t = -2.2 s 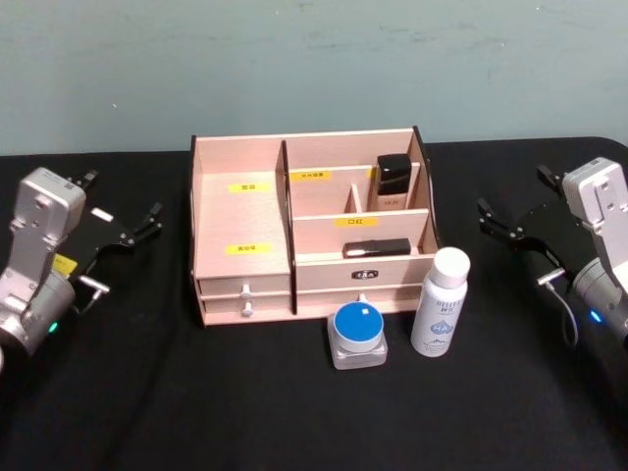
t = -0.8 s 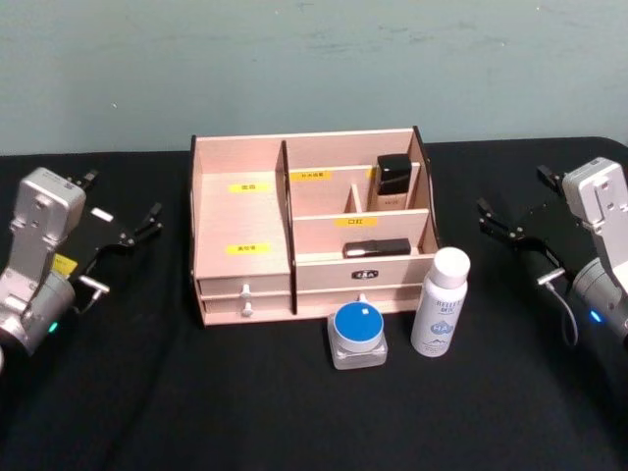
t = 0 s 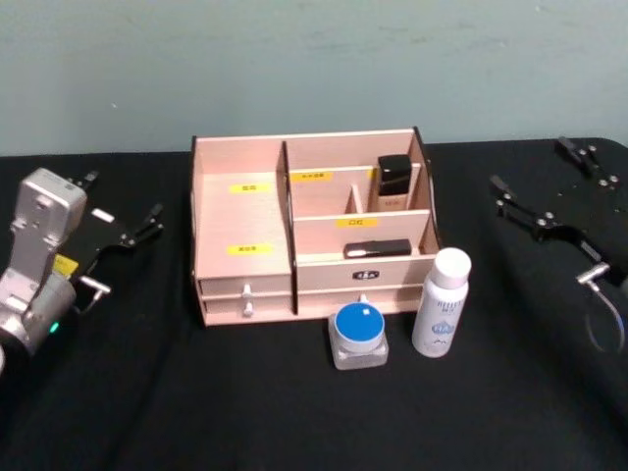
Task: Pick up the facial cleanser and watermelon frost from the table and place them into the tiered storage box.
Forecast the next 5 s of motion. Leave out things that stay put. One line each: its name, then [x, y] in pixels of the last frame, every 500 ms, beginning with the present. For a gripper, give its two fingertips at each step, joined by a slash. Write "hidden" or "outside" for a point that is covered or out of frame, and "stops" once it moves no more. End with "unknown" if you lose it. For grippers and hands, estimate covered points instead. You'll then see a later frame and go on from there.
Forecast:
white spray bottle: [441, 303] [441, 303] [441, 303] [441, 303] [441, 303] [441, 303] [441, 303] [442, 302] [444, 300] [434, 281] [397, 219]
robot's right gripper: [498, 184]/[561, 146] [492, 233]/[554, 190] [469, 290]/[526, 245] [459, 316]/[511, 276] [447, 317]/[497, 280] [431, 311]/[479, 274] [419, 303]/[467, 265] [422, 301]/[464, 267] [430, 295]/[458, 272] [427, 281]/[455, 257] [383, 219]/[413, 189]

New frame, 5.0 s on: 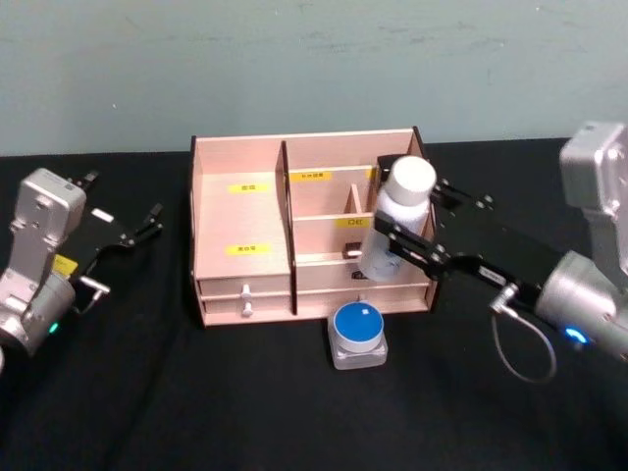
white spray bottle: [397, 219] [348, 174] [337, 155] [336, 153] [330, 161] [327, 180] [326, 188] [322, 186] [318, 184] stops
robot's right gripper: [383, 219]/[413, 189] [325, 169]/[354, 140] [321, 150]/[350, 124] [322, 147]/[351, 122] [314, 155]/[342, 131] [314, 180]/[340, 157] [314, 188]/[340, 166] [311, 181]/[354, 145] [315, 175]/[363, 132] [348, 240]/[398, 194] [360, 326]/[408, 282]

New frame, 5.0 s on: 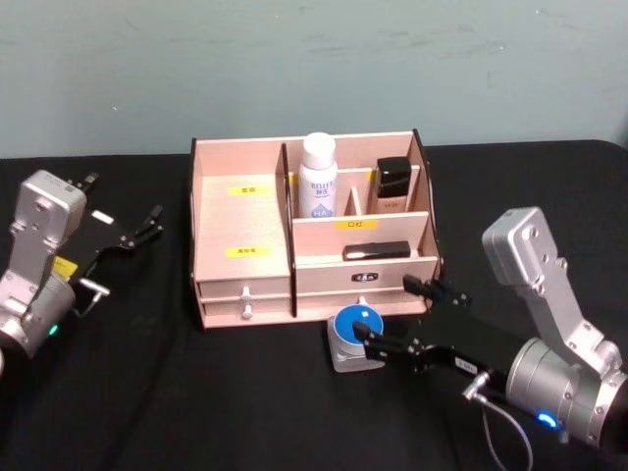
clear jar with blue lid: [357, 337] [357, 337] [357, 337] [357, 337] [357, 337] [356, 337] [356, 337] [352, 331] [334, 302] [279, 254] [256, 228]
robot's right gripper: [360, 326]/[408, 282] [357, 346]/[404, 307] [347, 348]/[394, 310] [337, 344]/[383, 305] [332, 344]/[377, 305] [332, 345]/[377, 306] [337, 339]/[370, 311] [338, 337]/[371, 308] [316, 306]/[350, 273] [258, 258]/[293, 222] [233, 227]/[268, 194]

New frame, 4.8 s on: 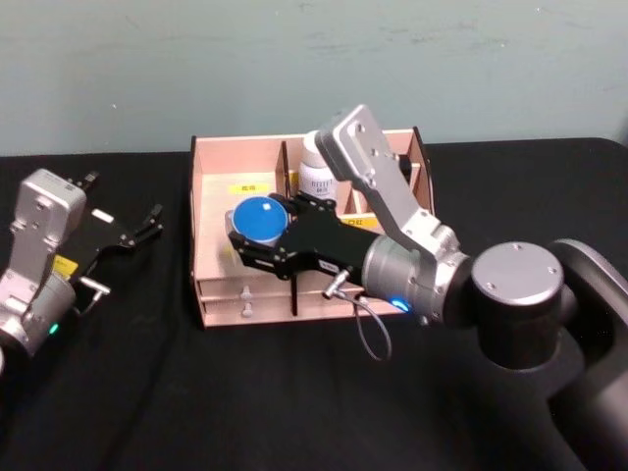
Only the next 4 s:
clear jar with blue lid: [257, 234] [253, 219] [251, 215] [251, 216] stops
robot's right gripper: [240, 238]/[274, 203] [235, 218]/[270, 187] [233, 214]/[267, 185] [232, 217]/[266, 187] [233, 220]/[267, 191] [227, 224]/[274, 184] [241, 178]/[292, 133] [366, 103]/[429, 62] [480, 107]/[548, 79]

